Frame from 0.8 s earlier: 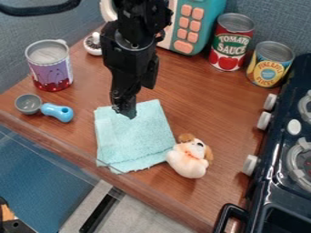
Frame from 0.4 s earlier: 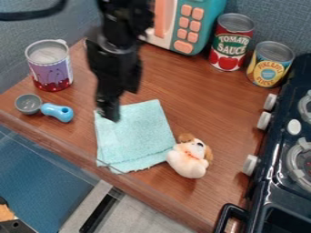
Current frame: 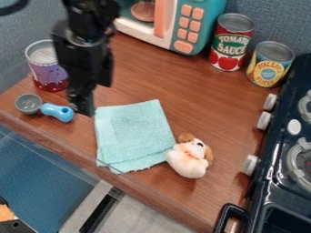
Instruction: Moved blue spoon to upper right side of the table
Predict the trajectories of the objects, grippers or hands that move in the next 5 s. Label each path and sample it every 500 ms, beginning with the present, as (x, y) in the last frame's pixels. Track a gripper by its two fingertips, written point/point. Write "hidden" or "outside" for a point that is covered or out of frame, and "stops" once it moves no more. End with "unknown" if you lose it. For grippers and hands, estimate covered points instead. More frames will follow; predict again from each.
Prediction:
blue-handled spoon with gray bowl: (44, 108) (44, 108) (44, 108) (45, 107) (82, 114) (127, 123) (173, 132) (203, 148) (196, 170) (195, 147) (192, 119)
white and brown plush dog: (190, 157) (190, 157) (190, 157) (190, 157) (190, 157) (190, 157) (190, 157) (189, 156) (188, 152) (186, 128) (191, 108)
light turquoise folded cloth: (133, 136) (133, 136) (133, 136) (133, 136) (133, 136) (133, 136) (133, 136) (133, 136) (133, 136) (127, 128) (126, 122)
black robot gripper: (88, 116)/(106, 87) (61, 120)/(79, 92) (54, 128)/(71, 103) (54, 124)/(65, 109) (89, 130)/(100, 120) (131, 142)/(146, 134) (173, 154)/(192, 147) (198, 174)/(223, 166) (190, 197)/(215, 188) (191, 169)/(211, 162) (190, 138)/(207, 132)

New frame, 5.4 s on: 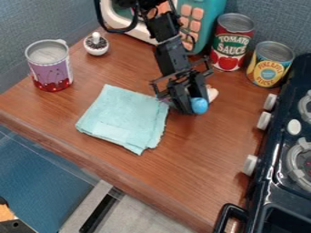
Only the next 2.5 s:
blue-handled spoon with gray bowl: (190, 96) (196, 92) (202, 88) (196, 89) (181, 93) (169, 96)
white and brown plush dog: (196, 92) (204, 89) (212, 85) stops
black robot gripper: (189, 113)/(204, 107) (195, 109)/(210, 103) (201, 104)/(216, 98) (193, 105)/(211, 97) (177, 108)/(198, 98) (164, 110)/(188, 98)

